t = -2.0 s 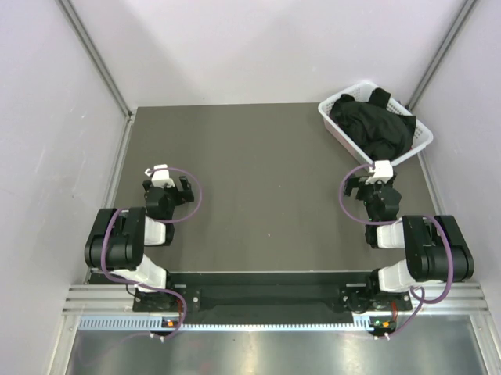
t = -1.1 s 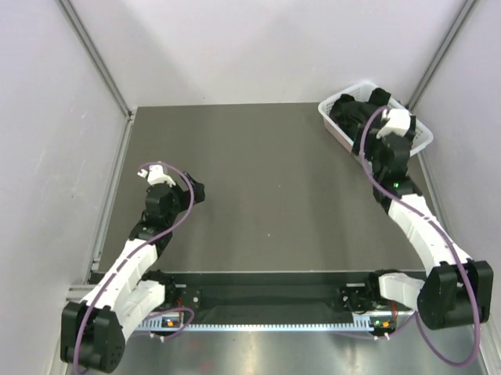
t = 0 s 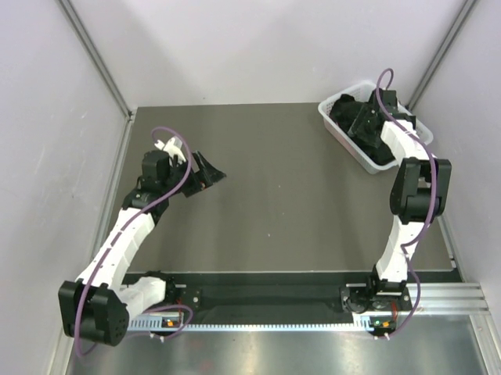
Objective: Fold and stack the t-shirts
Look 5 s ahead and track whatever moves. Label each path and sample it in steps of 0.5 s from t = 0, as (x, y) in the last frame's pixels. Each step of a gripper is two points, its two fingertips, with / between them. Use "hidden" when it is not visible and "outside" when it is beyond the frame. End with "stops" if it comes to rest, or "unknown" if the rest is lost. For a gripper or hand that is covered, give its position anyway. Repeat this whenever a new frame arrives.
black t-shirt: (374, 126) (373, 126) (356, 95) (301, 139) (260, 223) (260, 223) (260, 223) (268, 213) (290, 187) (317, 176) (303, 173)
robot's left gripper: (209, 183)/(225, 175) (209, 179)/(225, 171) (209, 184)/(224, 177) (197, 192)/(214, 182) (189, 194)/(208, 181) (231, 231)/(250, 228) (241, 231)/(248, 230) (240, 213)/(240, 213) (233, 164)/(233, 164) (249, 176)/(249, 176) (205, 185)/(225, 177)
robot's right gripper: (350, 136)/(364, 142) (356, 123)/(356, 123) (367, 28)/(367, 28) (332, 48)/(338, 50) (305, 185)/(322, 187) (284, 246)/(297, 248) (275, 240)/(283, 240) (279, 235)/(279, 235) (331, 174)/(331, 174) (367, 113)/(367, 113) (283, 127)/(295, 127)

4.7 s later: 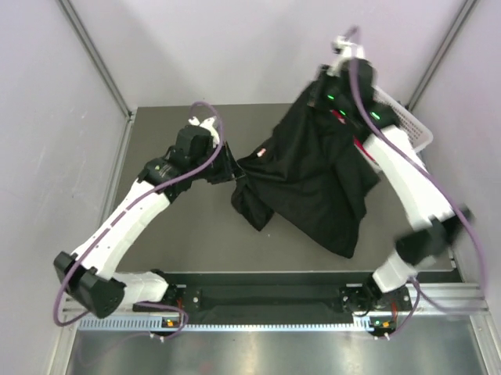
black t-shirt: (311, 169) (297, 177) (283, 185) (282, 185) (282, 185) (276, 177) (268, 167) (264, 145) (258, 151) (259, 182) (261, 191)
robot's left gripper: (237, 173)/(243, 172) (208, 199)/(224, 193) (237, 233)/(254, 230) (244, 233)/(247, 232) (241, 229)/(242, 228) (220, 216)/(221, 216) (182, 169)/(182, 168) (176, 109)/(176, 109) (170, 121)/(170, 121) (212, 228)/(213, 227) (211, 231)/(229, 226)
robot's right gripper: (308, 91)/(313, 91) (303, 160)/(317, 158) (324, 229)/(334, 231) (328, 238)/(340, 242) (331, 247)/(340, 250) (338, 228)/(338, 228) (350, 173)/(350, 173) (345, 100)/(345, 100) (354, 109)/(354, 109) (344, 233)/(345, 233) (346, 228)/(347, 228)

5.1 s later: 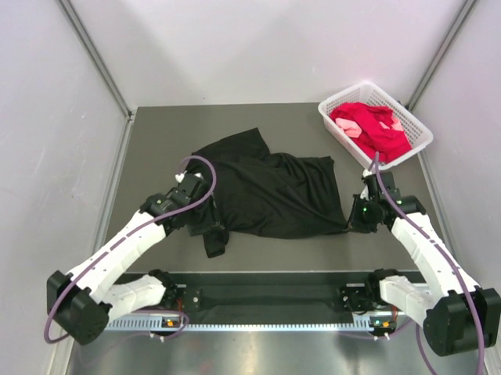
black t-shirt: (261, 191) (260, 192) (260, 192) (257, 189) (253, 190) stops
robot's left gripper: (209, 231)/(222, 226) (184, 230)/(200, 218) (187, 225)/(198, 215) (179, 198)/(179, 198) (177, 195)/(177, 195) (181, 186)/(181, 186) (171, 179)/(185, 173) (172, 214)/(178, 209) (165, 216)/(176, 209) (171, 216)/(179, 211) (170, 220)/(179, 215)
robot's right gripper: (346, 228)/(347, 229) (339, 222)/(349, 224) (325, 217)/(338, 217) (311, 221)/(322, 221) (298, 222)/(308, 223) (303, 222)/(310, 224) (308, 209)/(315, 209) (312, 207)/(319, 207) (313, 214)/(320, 214) stops

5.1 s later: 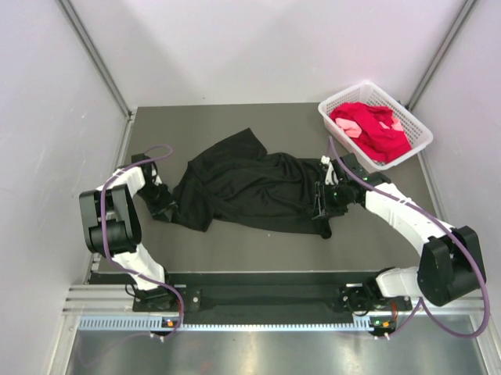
robot's left gripper: (169, 221)/(178, 216) (171, 221)/(175, 219) (175, 219)/(175, 219) (179, 217)/(179, 217) (180, 216)/(180, 216) (178, 212)/(178, 212) (165, 211)/(165, 211) stops
robot's right gripper: (314, 216)/(321, 216) (315, 218)/(324, 219) (329, 235)/(337, 237) (321, 235)/(333, 237) (321, 234)/(329, 235) (334, 226)/(334, 226) (337, 235)/(339, 236) (325, 240)/(333, 241) (324, 244)/(333, 245) (324, 247)/(331, 249) (338, 242)/(339, 242)

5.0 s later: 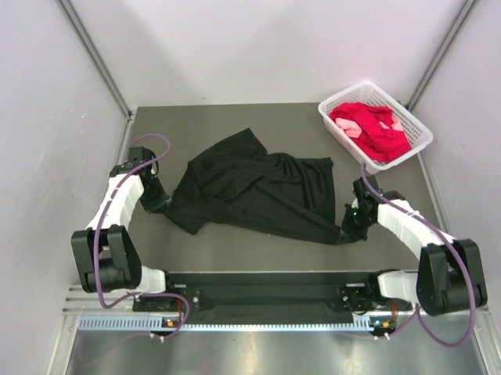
black t-shirt: (253, 190) (252, 190) (242, 163) (233, 156) (236, 176) (236, 192) (236, 192) (236, 192) (236, 192) (237, 193) (242, 196)
robot's left gripper: (165, 212)/(165, 212) (164, 210)/(164, 210) (150, 137)/(150, 137) (131, 115)/(131, 115) (147, 168)/(147, 168) (159, 177)/(159, 177) (163, 182)/(163, 182) (165, 181)/(165, 181) (165, 181)/(165, 181) (164, 182)/(164, 182) (164, 187)/(164, 187)
robot's right gripper: (339, 241)/(339, 241) (337, 235)/(338, 235) (327, 151)/(327, 151) (332, 140)/(332, 140) (327, 194)/(327, 194) (305, 172)/(310, 175) (297, 206)/(305, 207) (298, 206)/(307, 207) (299, 210)/(301, 210) (306, 217)/(306, 217) (303, 248)/(307, 248)

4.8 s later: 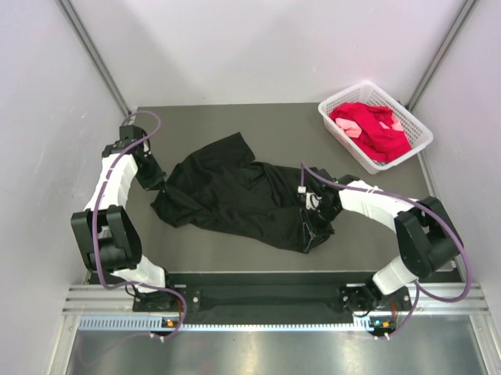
black t-shirt: (242, 196) (242, 196) (242, 196) (242, 196) (242, 196) (242, 196) (242, 196) (241, 194) (236, 187) (230, 163) (223, 161)
robot's left gripper: (164, 188)/(164, 188) (165, 191)/(165, 191) (168, 198)/(168, 198) (169, 197)/(169, 197) (169, 197)/(169, 197) (169, 197)/(169, 197) (169, 197)/(169, 197) (169, 197)/(169, 197) (159, 186)/(159, 186) (134, 126)/(134, 126) (68, 115)/(68, 115)
robot's right gripper: (305, 249)/(307, 249) (300, 246)/(312, 250) (303, 239)/(312, 249) (302, 244)/(307, 251) (301, 246)/(306, 255) (300, 246)/(304, 254) (303, 243)/(308, 251) (305, 247)/(305, 247) (315, 203)/(316, 203) (308, 138)/(308, 138) (333, 141)/(333, 141)

